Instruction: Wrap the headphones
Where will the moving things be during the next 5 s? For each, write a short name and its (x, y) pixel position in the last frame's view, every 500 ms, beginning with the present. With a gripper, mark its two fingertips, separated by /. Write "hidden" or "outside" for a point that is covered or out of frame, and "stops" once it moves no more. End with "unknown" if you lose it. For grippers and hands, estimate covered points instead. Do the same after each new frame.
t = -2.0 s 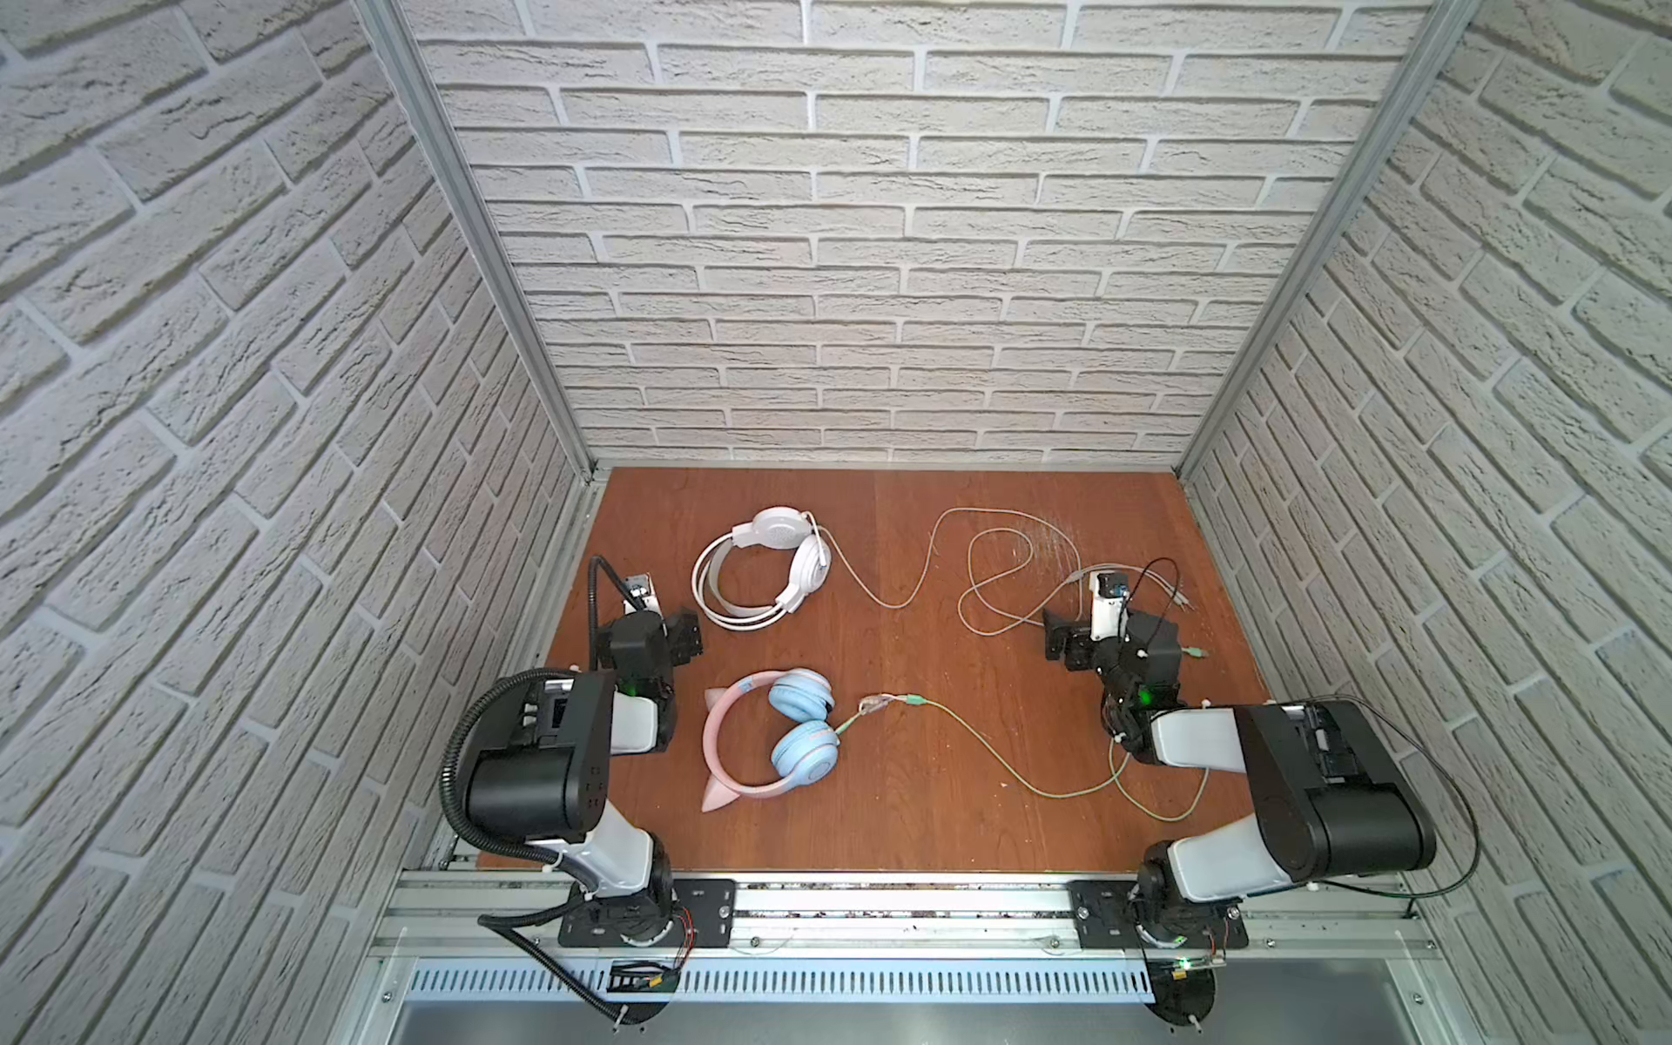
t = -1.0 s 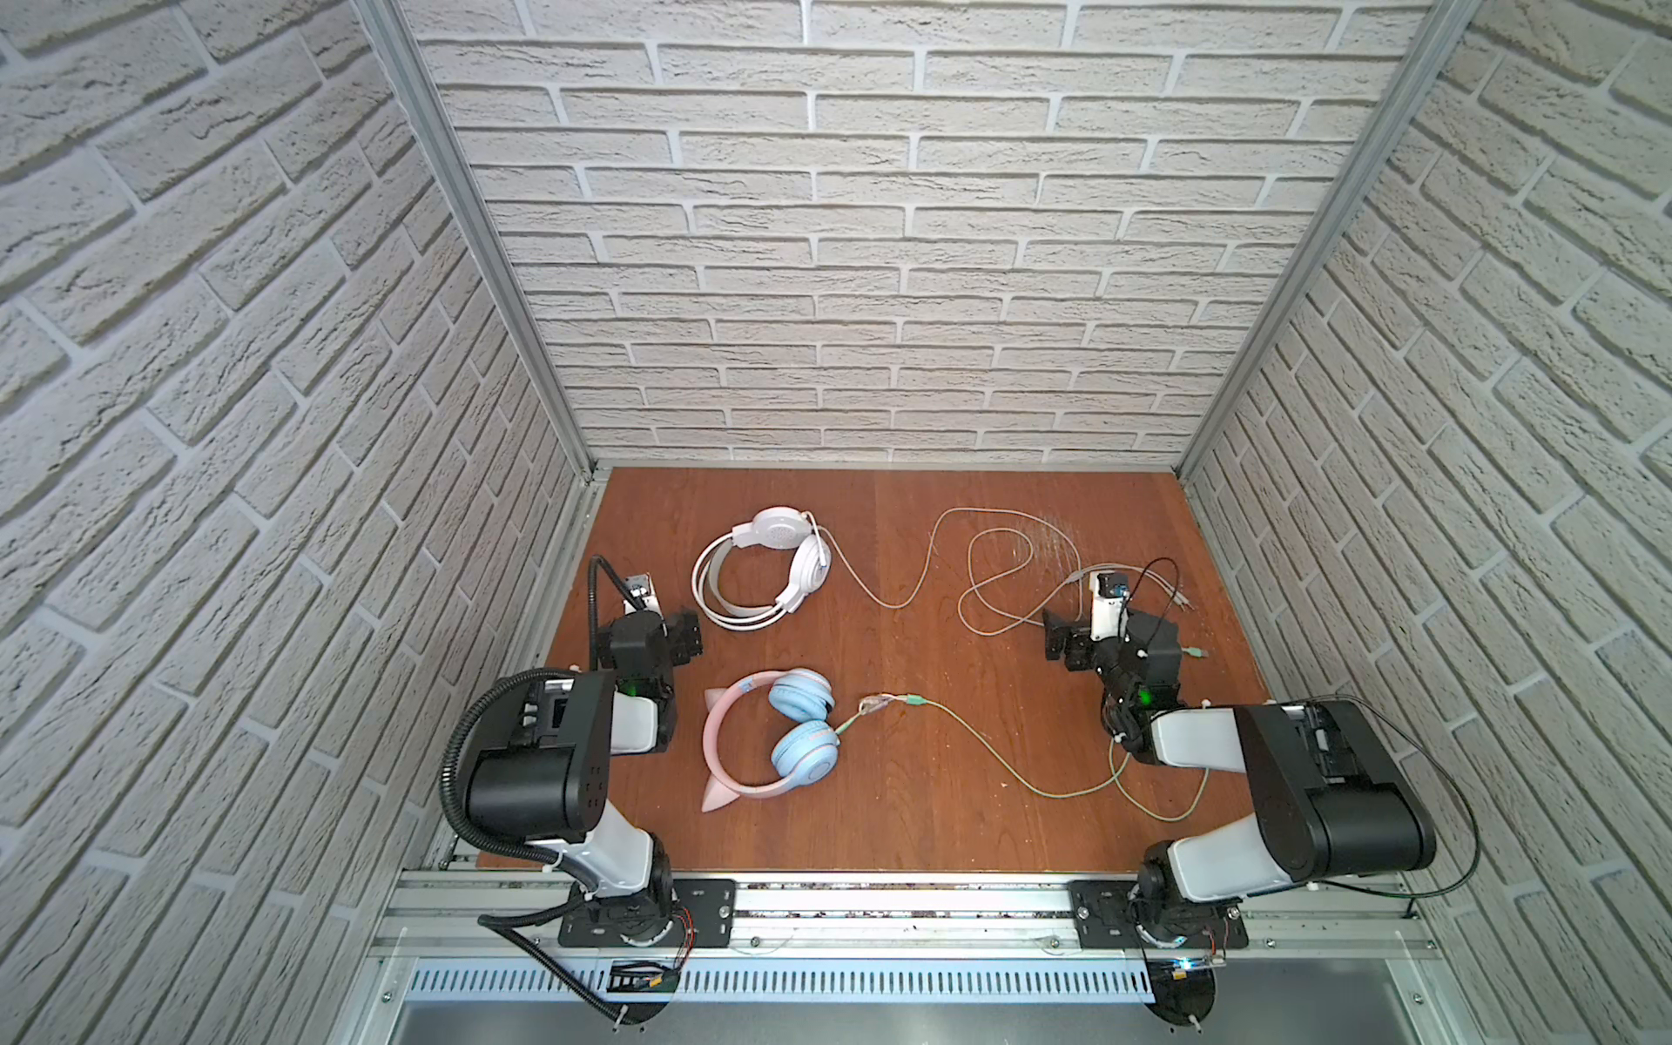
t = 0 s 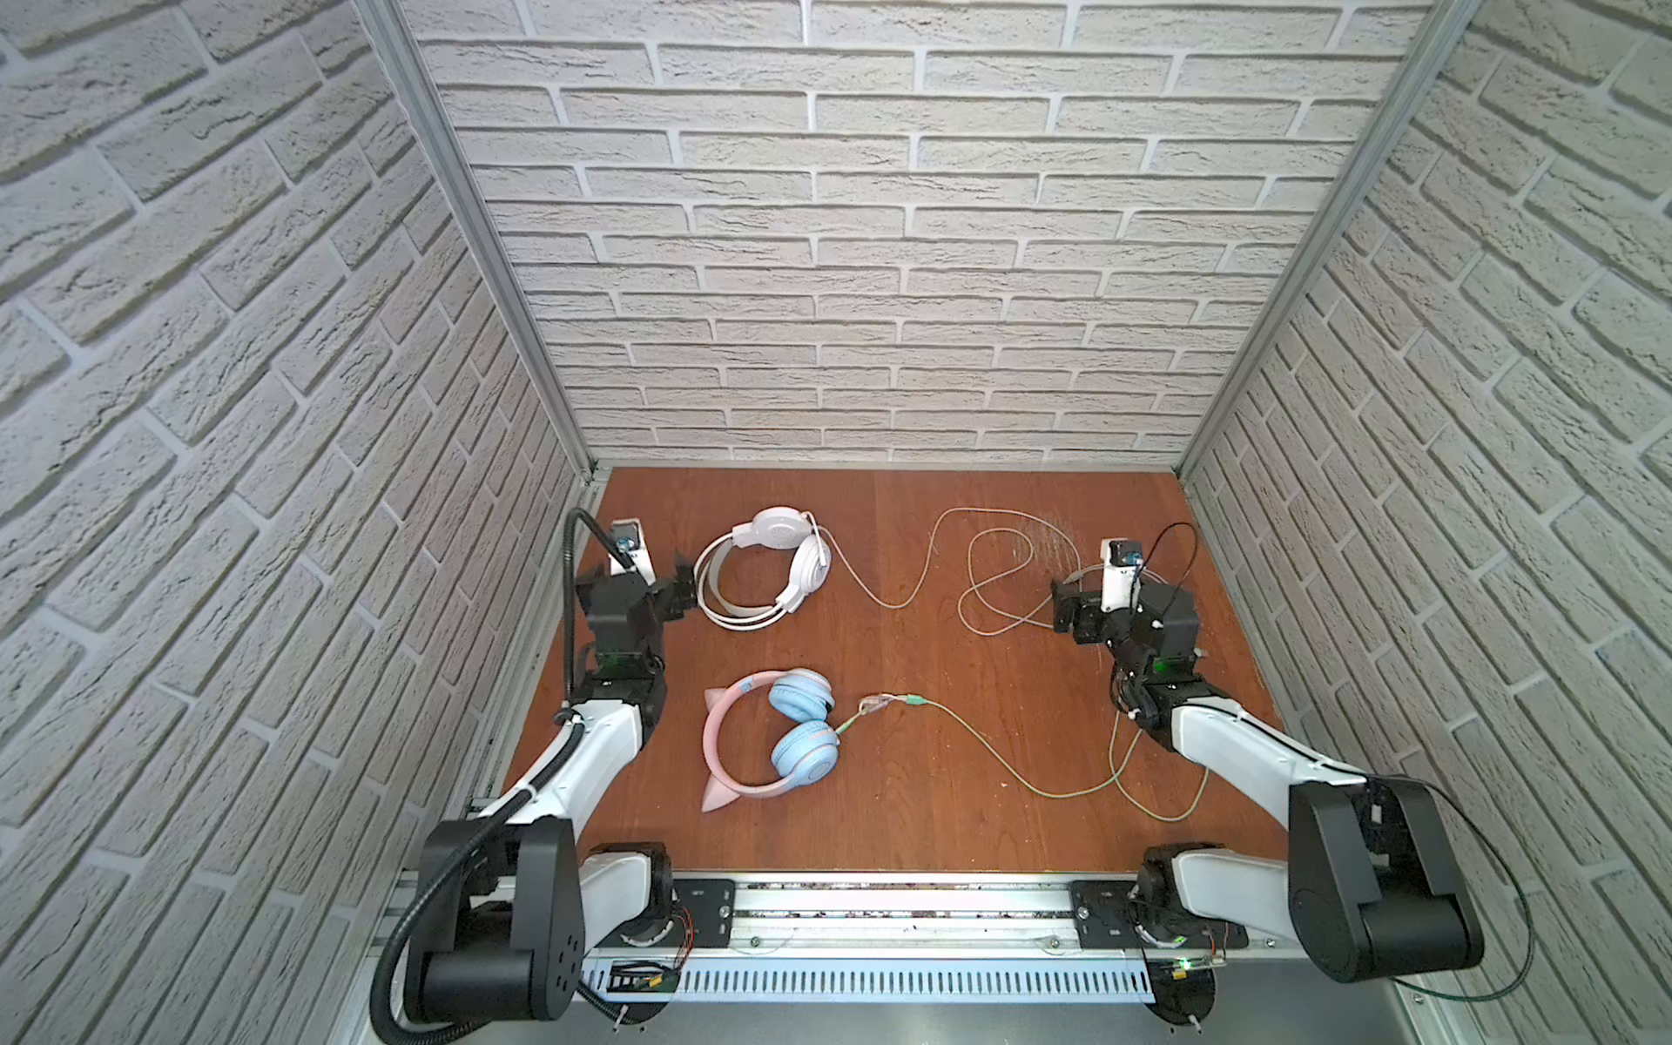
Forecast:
white headphones: (765, 564) (765, 564) (765, 564) (765, 565) (764, 568) (763, 570) (761, 572) (771, 578) (788, 539) (816, 517) (818, 507)
left gripper: (692, 570)/(695, 603) (676, 522)/(681, 564) (704, 559)/(706, 598) (717, 557)/(717, 595) (719, 565)/(719, 601) (721, 572)/(721, 606) (719, 579)/(719, 600) (718, 582)/(718, 594) (731, 538)/(731, 548) (750, 512)/(750, 522) (749, 502)/(749, 513)
right gripper: (1053, 585)/(1055, 627) (1051, 563)/(1060, 615) (1031, 583)/(1044, 633) (1023, 592)/(1038, 641) (1021, 595)/(1035, 643) (1019, 598)/(1032, 645) (1017, 600)/(1030, 647) (1010, 597)/(1027, 642) (965, 614)/(993, 655) (895, 617)/(931, 657) (877, 586)/(909, 630)

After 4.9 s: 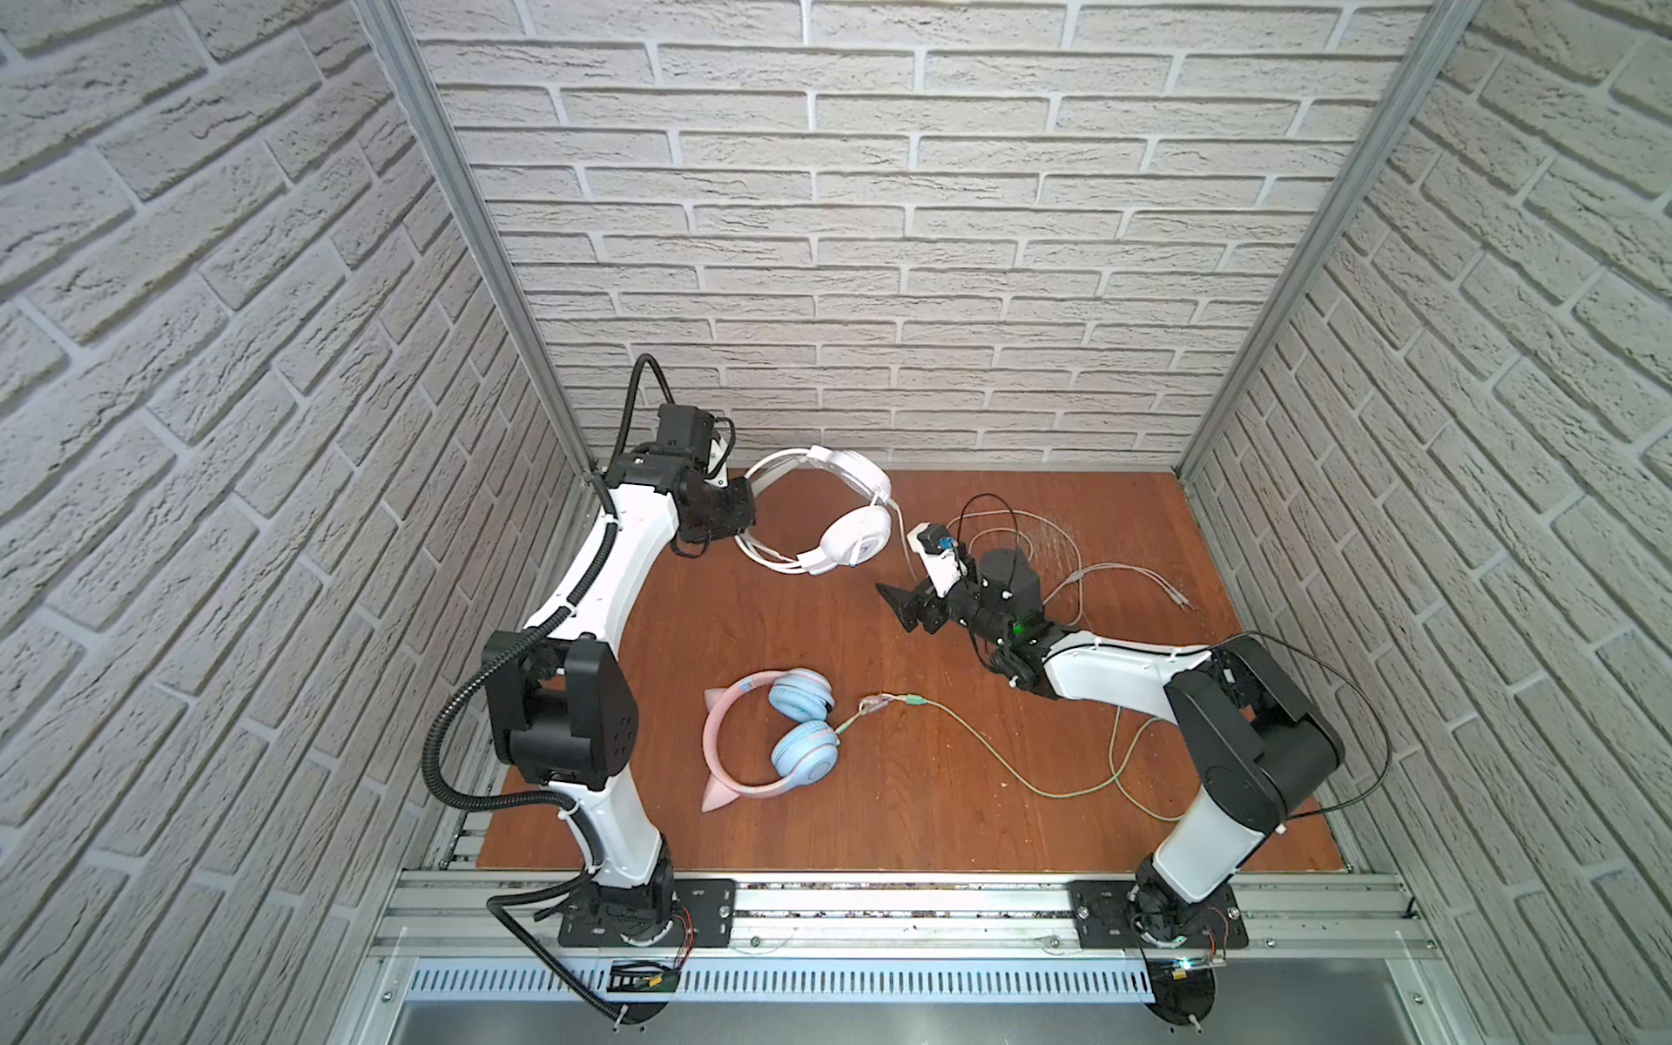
white headphones: (818, 509) (818, 499) (807, 478) (789, 462) (789, 466) (789, 469) (792, 478) (792, 491) (779, 498) (768, 499) (759, 501)
left gripper: (750, 504)/(750, 515) (745, 494)/(745, 504) (734, 483)/(734, 494) (716, 478)/(716, 489) (717, 482)/(717, 493) (718, 486)/(718, 497) (724, 495)/(724, 506) (726, 508)/(726, 519) (713, 518)/(713, 528) (704, 520)/(704, 530) (696, 520)/(696, 530)
right gripper: (878, 585)/(909, 630) (873, 588)/(907, 630) (870, 590)/(904, 627) (865, 588)/(896, 617) (873, 599)/(895, 620) (881, 611)/(894, 623) (895, 620)/(902, 627) (918, 626)/(923, 631) (945, 629)/(951, 634) stops

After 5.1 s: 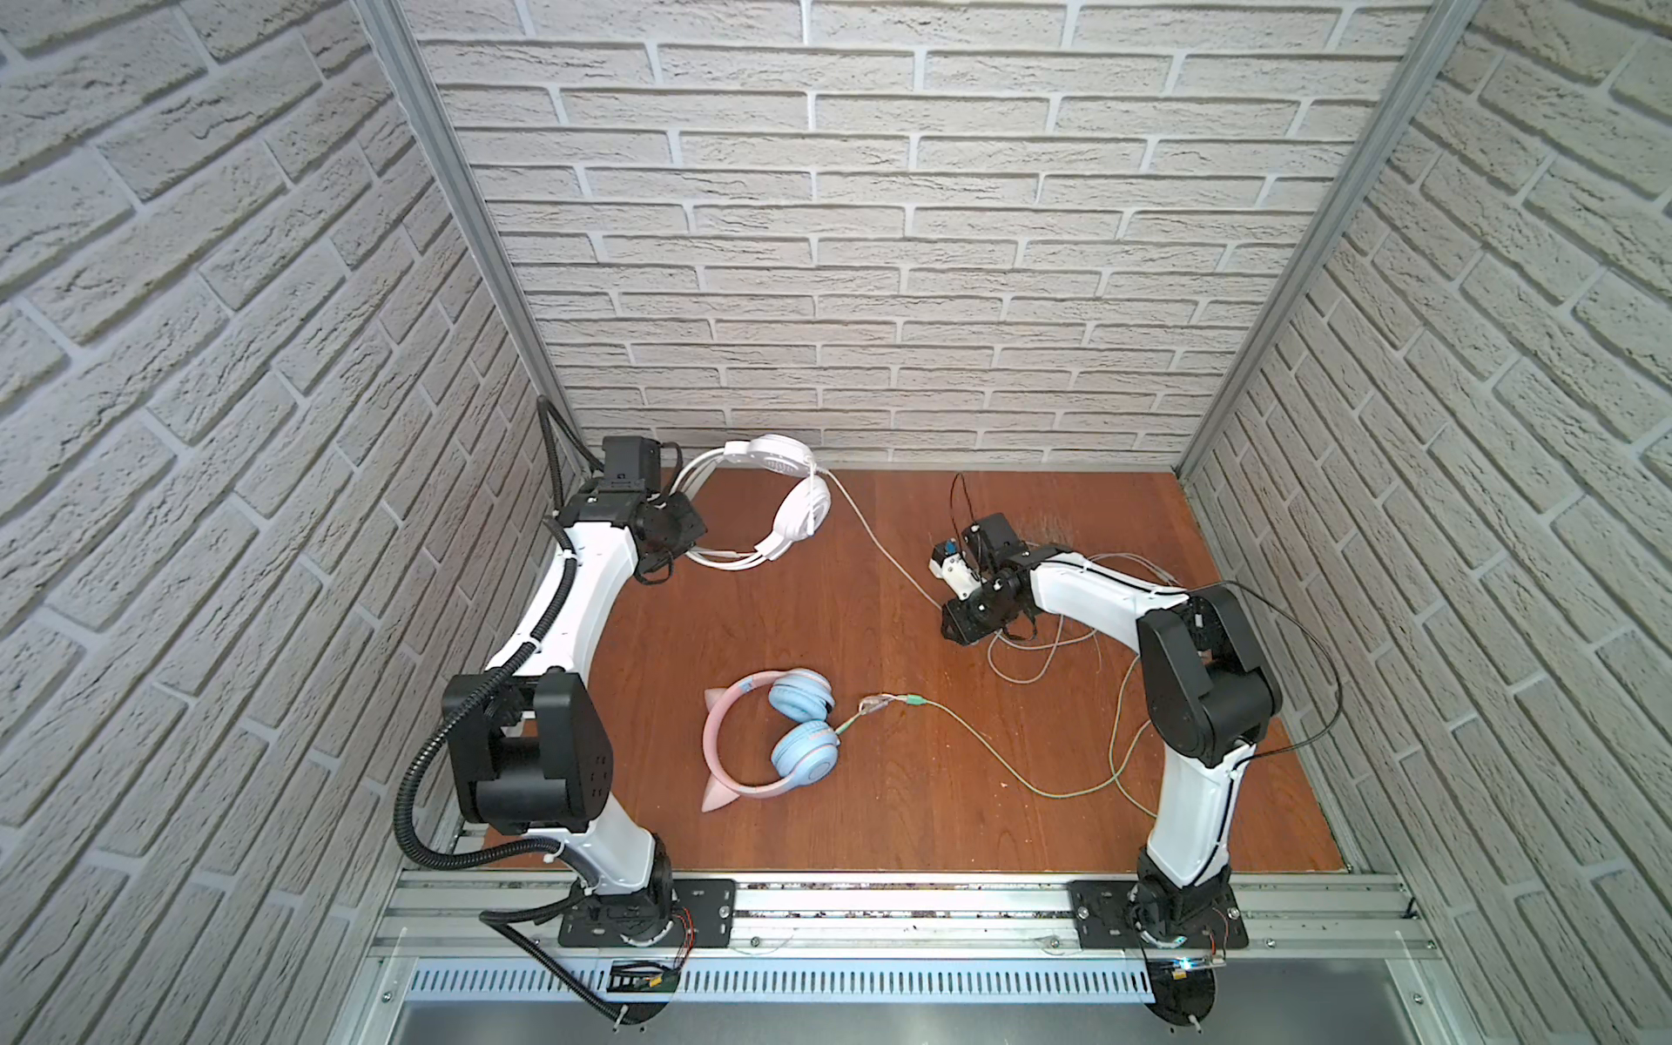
white headphones: (758, 502) (738, 490) (723, 483) (739, 485) (774, 500) (787, 509) (807, 525) (828, 546) (846, 565) (857, 583) (868, 600)
left gripper: (695, 520)/(695, 530) (675, 513)/(675, 524) (660, 507)/(660, 518) (678, 513)/(678, 524) (717, 527)/(717, 538) (732, 531)/(732, 542) (752, 536)/(751, 547) (770, 545)/(768, 555) (786, 553)/(783, 563) (797, 562)/(793, 572) (808, 570)/(803, 581)
right gripper: (940, 627)/(946, 632) (933, 635)/(938, 641) (936, 637)/(942, 642) (938, 637)/(943, 642) (916, 646)/(922, 651) (882, 647)/(888, 653) (864, 630)/(870, 636) (870, 599)/(876, 605) (879, 571)/(884, 576) (899, 550)/(904, 555) (918, 529)/(924, 534)

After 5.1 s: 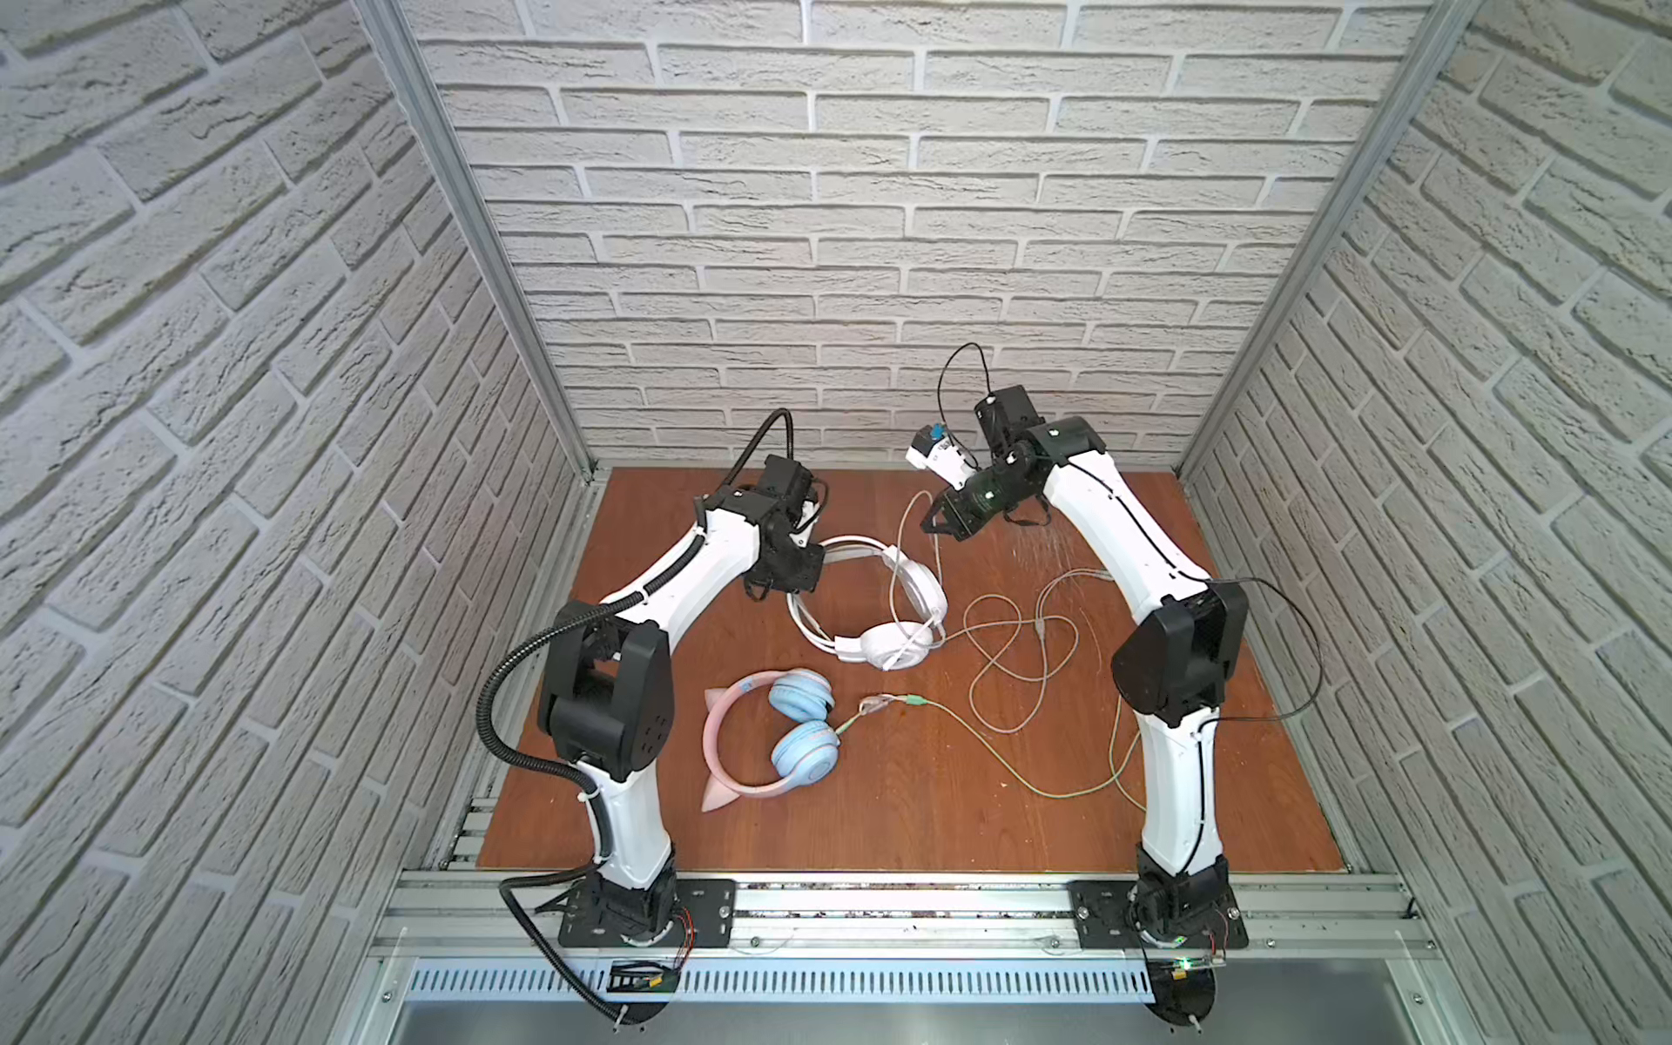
white headphones: (870, 603) (879, 604) (872, 585) (860, 561) (843, 534) (807, 512) (788, 506) (772, 501) stops
left gripper: (810, 572)/(805, 583) (816, 570)/(811, 580) (808, 560)/(805, 571) (794, 548)/(792, 559) (776, 535)/(775, 545) (742, 526)/(742, 537) (726, 525)/(726, 536) (712, 525)/(712, 536) stops
right gripper: (922, 525)/(927, 530) (931, 541)/(936, 546) (934, 569)/(939, 574) (927, 595)/(932, 601) (914, 621)/(919, 626) (912, 633)/(917, 639) (911, 644)/(916, 649) (918, 652)/(923, 657) (926, 659)/(931, 664) (946, 664)/(951, 669) (935, 677)/(940, 682)

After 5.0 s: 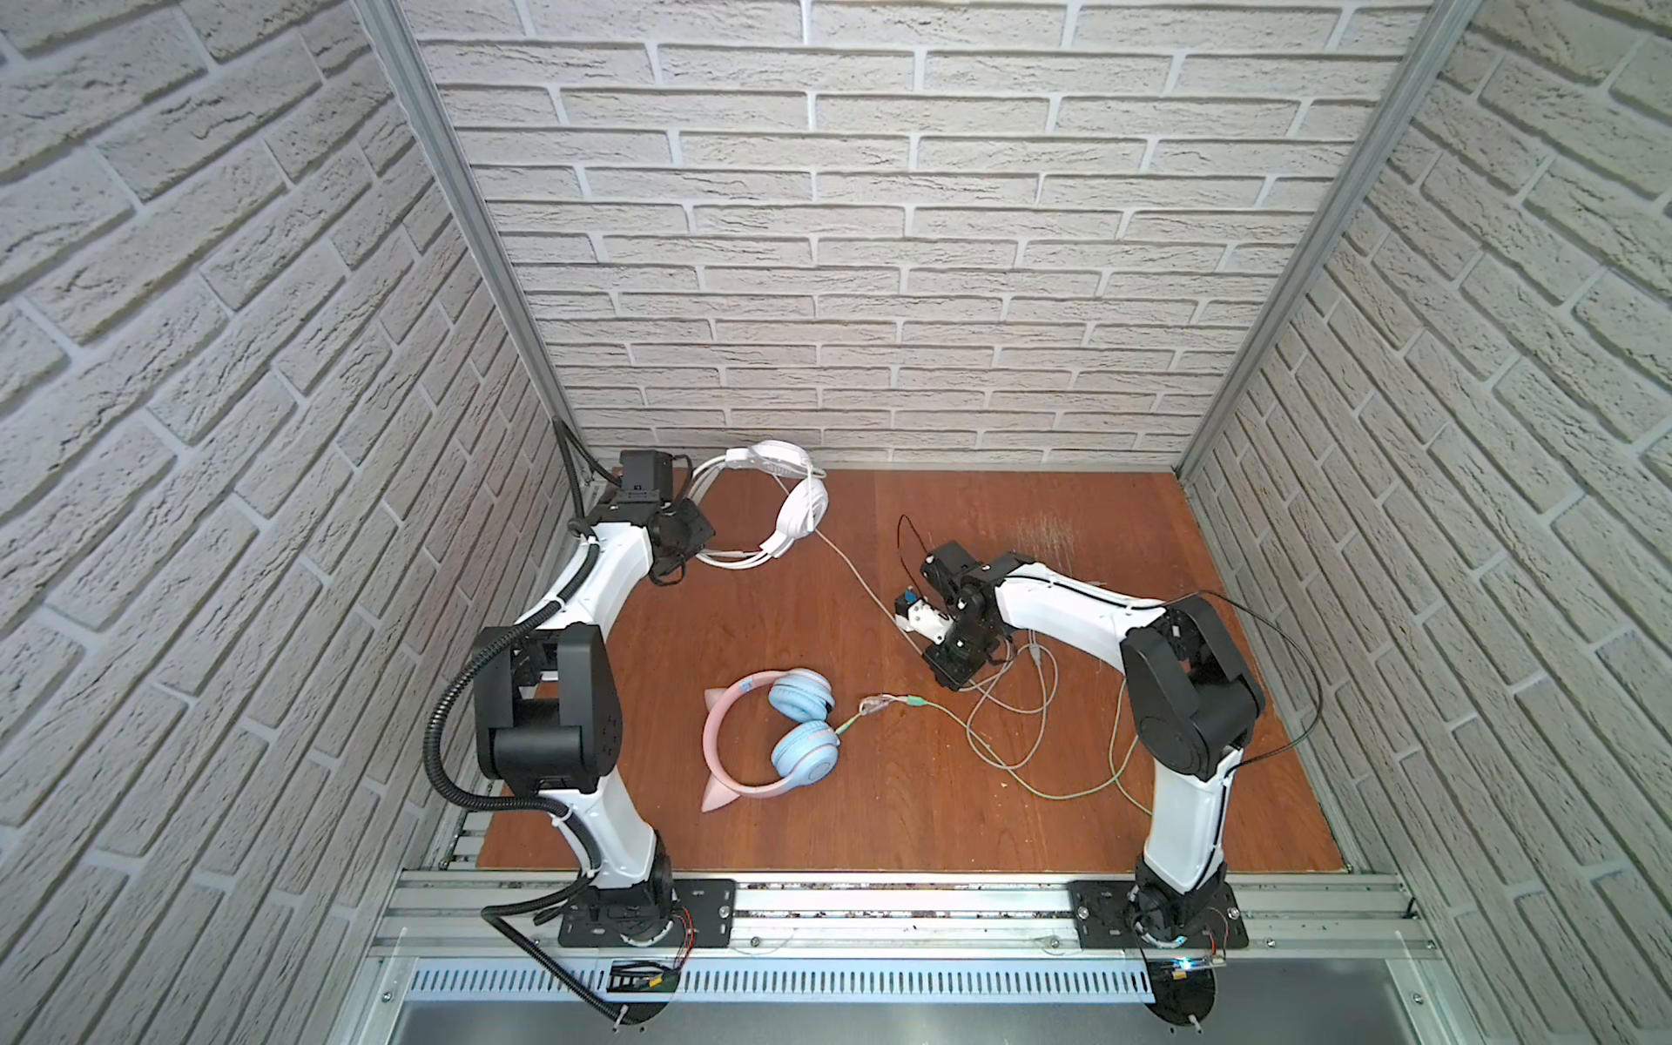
white headphones: (763, 502) (792, 494) (813, 504) (852, 525) (878, 543) (889, 545) (893, 554) (891, 586) (892, 612) stops
left gripper: (705, 525)/(705, 536) (734, 517)/(734, 528) (758, 515)/(758, 525) (799, 525)/(799, 536) (826, 536)/(823, 546) (835, 536)/(833, 547) (839, 541)/(835, 552) (839, 562)/(833, 572) (839, 578)/(834, 586) stops
right gripper: (935, 677)/(940, 682) (917, 671)/(922, 677) (901, 656)/(907, 661) (901, 640)/(907, 645) (910, 603)/(915, 608) (905, 606)/(911, 611) (903, 609)/(908, 614) (920, 570)/(925, 575) (939, 540)/(944, 545) (945, 535)/(950, 541) (938, 554)/(943, 559)

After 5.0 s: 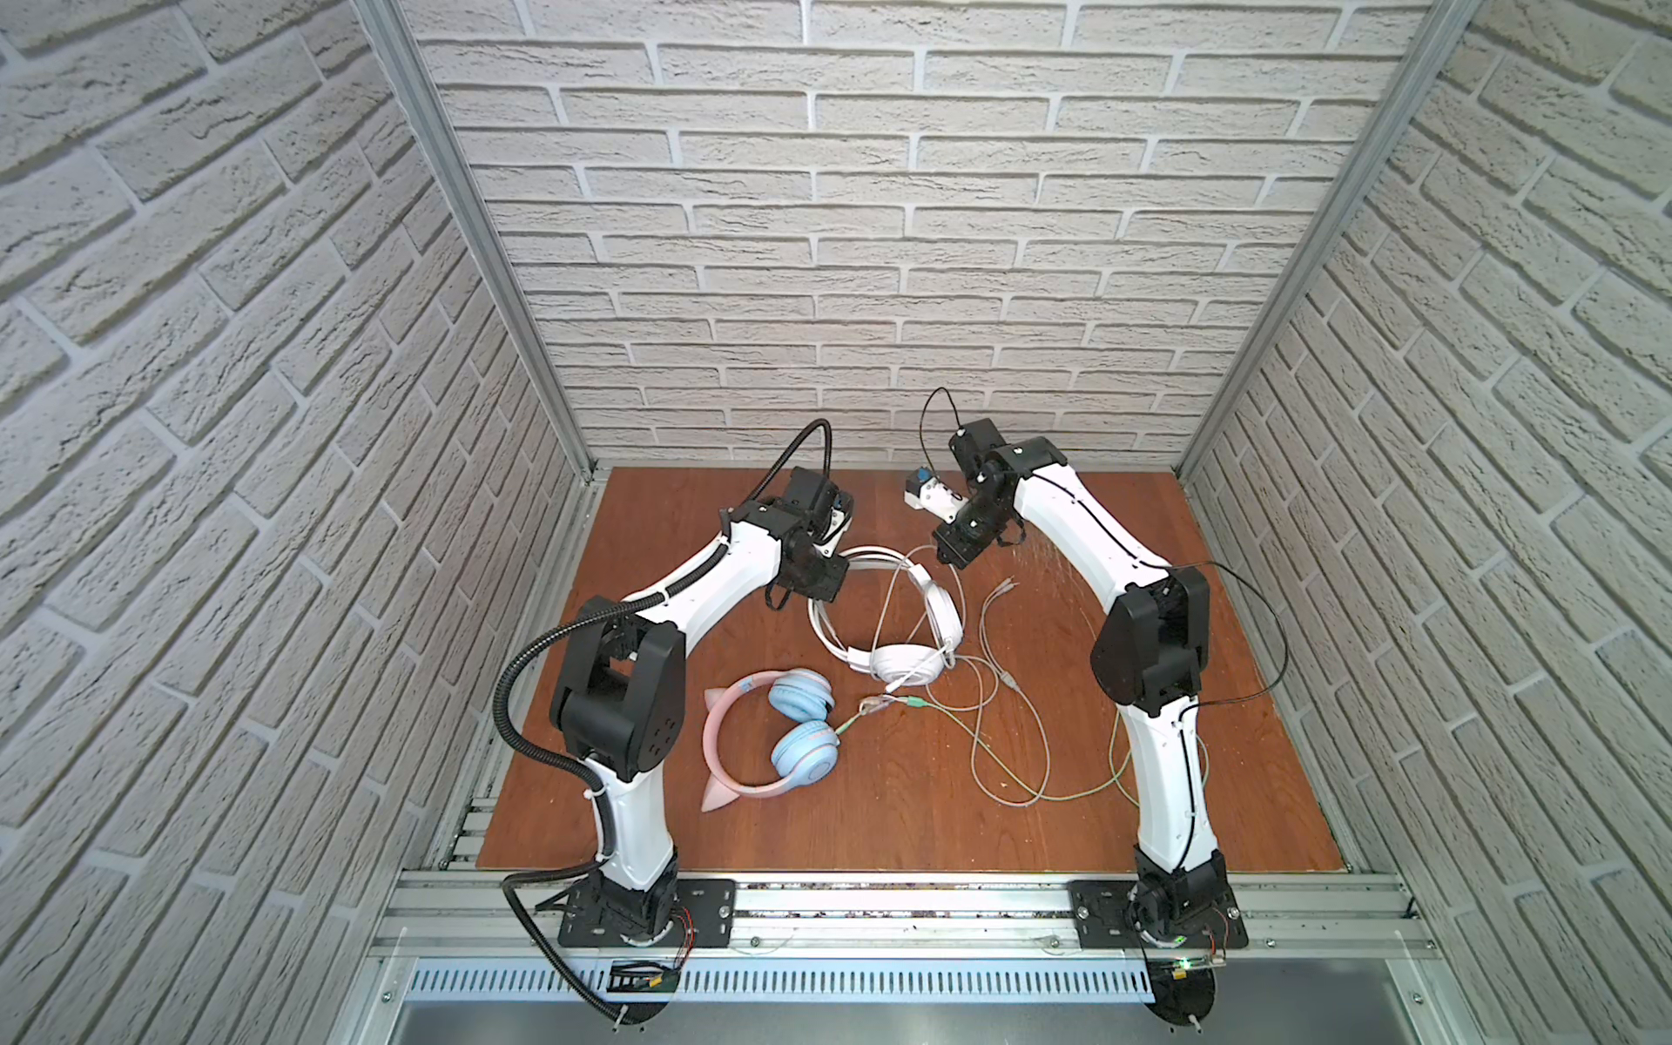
white headphones: (888, 619) (886, 611) (876, 590) (872, 561) (862, 530) (854, 509) (844, 509) (831, 512) stops
left gripper: (833, 580)/(828, 588) (828, 577)/(823, 585) (812, 565)/(808, 576) (806, 551)/(804, 561) (794, 536)/(794, 546) (787, 521)/(787, 531) (780, 523)/(780, 533) (768, 528)/(768, 538) stops
right gripper: (938, 554)/(943, 559) (938, 577)/(943, 583) (938, 592)/(944, 597) (944, 616)/(950, 622) (951, 635)/(959, 643) (952, 646)/(964, 657) (955, 649)/(970, 663) (961, 651)/(980, 666) (1029, 627)/(1048, 645) (1001, 603)/(1019, 627) (954, 656)/(974, 674)

